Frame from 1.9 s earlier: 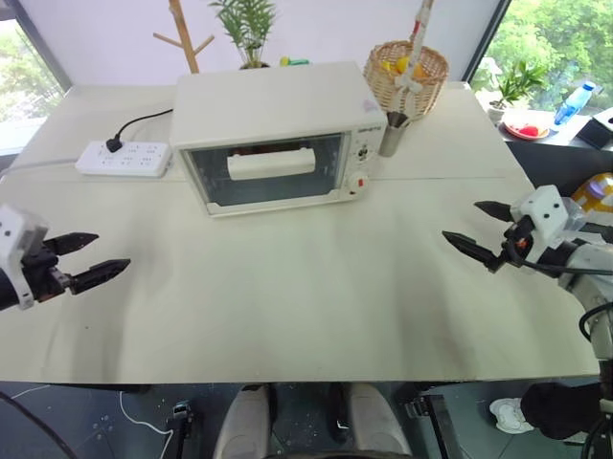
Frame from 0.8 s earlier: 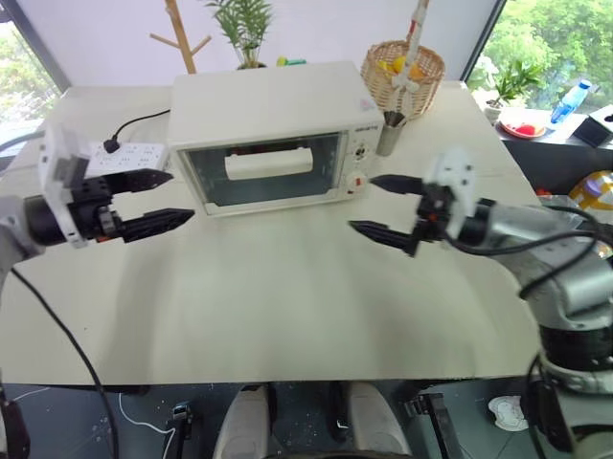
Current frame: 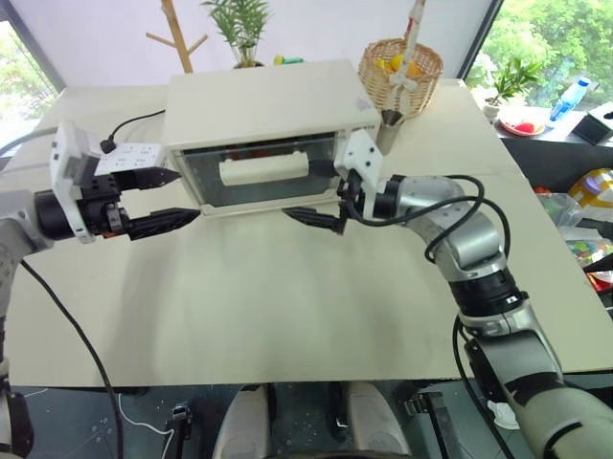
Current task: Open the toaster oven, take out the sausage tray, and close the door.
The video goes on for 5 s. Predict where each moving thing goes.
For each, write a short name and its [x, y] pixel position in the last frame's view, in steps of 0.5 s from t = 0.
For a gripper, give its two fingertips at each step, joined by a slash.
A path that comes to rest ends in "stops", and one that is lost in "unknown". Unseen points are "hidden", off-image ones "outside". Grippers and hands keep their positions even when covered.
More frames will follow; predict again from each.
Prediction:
glass oven door with white handle: [262, 175] [260, 187] [262, 195] [266, 198] [267, 214] [273, 238] [272, 244] [272, 245] [272, 245] [271, 245] [266, 248]
left gripper: [182, 175]/[201, 211] [176, 139]/[199, 172] [202, 158]/[202, 172] [212, 178]/[206, 186] [222, 208]/[216, 214] [235, 240]/[229, 246] [232, 240]/[227, 246] [190, 208]/[186, 214] [186, 207]/[182, 212] [188, 189]/[184, 195] [193, 193]/[190, 199]
right gripper: [303, 166]/[282, 210] [299, 188]/[279, 233] [301, 201]/[279, 245] [312, 203]/[294, 247] [363, 219]/[346, 267] [380, 210]/[359, 258] [366, 190]/[342, 237] [324, 166]/[305, 211] [299, 148]/[293, 185] [289, 148]/[285, 180] [281, 164]/[282, 171]

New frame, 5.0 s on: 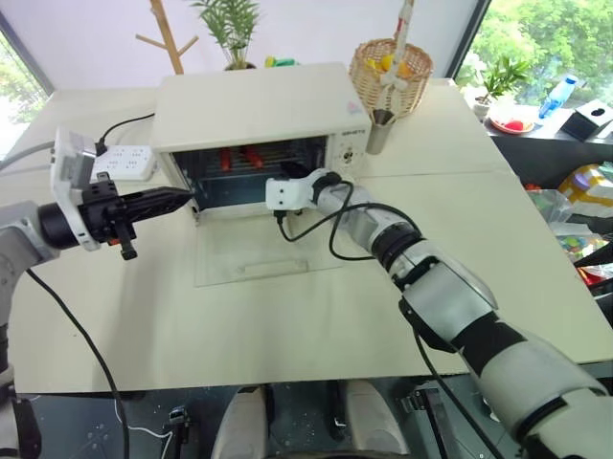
metal baking tray: [255, 154] [253, 155] [253, 156] [254, 173] [265, 193] [281, 217] [293, 234] [284, 236] [280, 242] [277, 241] [270, 245]
red sausage: [225, 155] [235, 150] [235, 152] [237, 168] [248, 190] [263, 215] [274, 233] [266, 234] [261, 239] [251, 247] [242, 257]
red sausage: [250, 153] [249, 152] [248, 153] [251, 169] [263, 190] [279, 213] [291, 231] [283, 231] [277, 236] [274, 238] [271, 241]
red sausage: hidden [267, 140] [267, 141] [270, 157] [281, 175] [294, 197] [304, 211] [296, 209] [290, 215] [288, 229] [283, 237]
left gripper: [193, 193]/[190, 199] [194, 188]/[191, 194] [213, 163]/[207, 172] [214, 165]/[208, 173] [207, 174]/[205, 182] [197, 187]/[200, 198] [178, 200]/[186, 214] [204, 236]/[204, 250] [229, 238]/[221, 256] [236, 242]/[231, 253] [234, 248]/[230, 256]
right gripper: [281, 164]/[282, 171] [279, 164]/[280, 171] [278, 165]/[279, 172] [283, 185]/[284, 192] [296, 206]/[297, 213] [314, 229]/[317, 236] [329, 243]/[332, 251] [325, 243]/[328, 251] [322, 247]/[324, 253] [319, 248]/[322, 255] [320, 235]/[323, 265]

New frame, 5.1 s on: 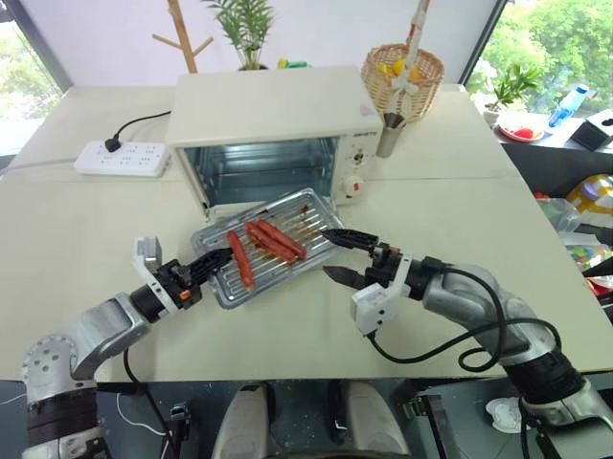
glass oven door with white handle: [274, 244] [274, 244] [274, 244] [274, 244] [272, 243] [265, 192] [268, 177] [268, 175] [274, 173] [274, 173] [261, 175]
metal baking tray: [268, 247] [200, 252] [117, 261] [84, 236] [76, 241] [73, 250] [119, 286] [227, 299] [262, 273] [274, 267] [264, 268]
red sausage: [240, 259] [174, 272] [96, 291] [69, 267] [59, 271] [55, 280] [96, 310] [192, 309] [255, 280] [315, 286] [305, 286]
red sausage: [270, 242] [203, 247] [121, 257] [86, 235] [76, 240] [72, 249] [123, 279] [259, 283] [312, 279] [320, 269] [309, 269]
red sausage: [282, 238] [213, 240] [131, 248] [96, 225] [86, 229] [82, 237] [136, 271] [281, 279] [324, 278] [330, 269] [320, 268]
left gripper: [233, 250]/[230, 257] [164, 265]/[162, 272] [84, 288]/[82, 296] [56, 269]/[55, 276] [47, 273]/[46, 280] [41, 281]/[40, 289] [84, 307]/[82, 314] [185, 294]/[181, 300] [228, 259]/[223, 265] [246, 251]/[237, 257] [188, 266]/[182, 271]
right gripper: [321, 232]/[323, 268] [342, 236]/[344, 270] [365, 235]/[368, 267] [364, 250]/[365, 254] [336, 251]/[338, 257] [323, 192]/[324, 197] [335, 198]/[337, 203] [356, 252]/[357, 257] [393, 282]/[394, 286] [403, 271]/[404, 274] [397, 273]/[397, 275]

